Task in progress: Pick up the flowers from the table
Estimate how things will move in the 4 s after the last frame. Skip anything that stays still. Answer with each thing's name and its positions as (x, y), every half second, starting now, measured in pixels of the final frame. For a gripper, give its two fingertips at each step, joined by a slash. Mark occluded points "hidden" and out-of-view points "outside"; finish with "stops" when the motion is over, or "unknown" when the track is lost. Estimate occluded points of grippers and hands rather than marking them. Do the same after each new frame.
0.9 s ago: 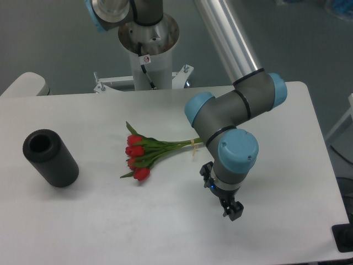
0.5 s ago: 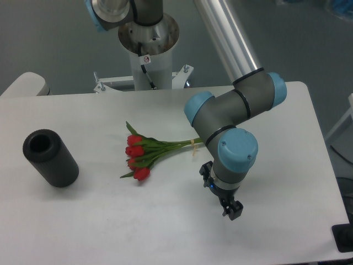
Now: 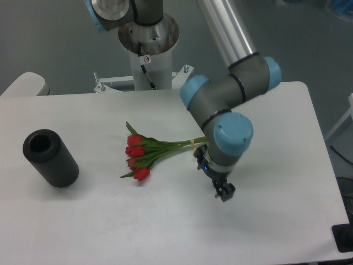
bouquet of red tulips: (163, 150) (163, 150) (163, 150) (163, 150) (168, 154) (185, 167) (201, 183) (208, 197) (213, 204)
gripper: (218, 195)/(201, 169) (194, 167)/(183, 141) (179, 157)/(169, 133) (172, 151)/(168, 140) (176, 153)/(174, 148) (191, 161)/(191, 161) (212, 179)/(212, 179) (218, 192)/(218, 192) (224, 199)/(224, 199)

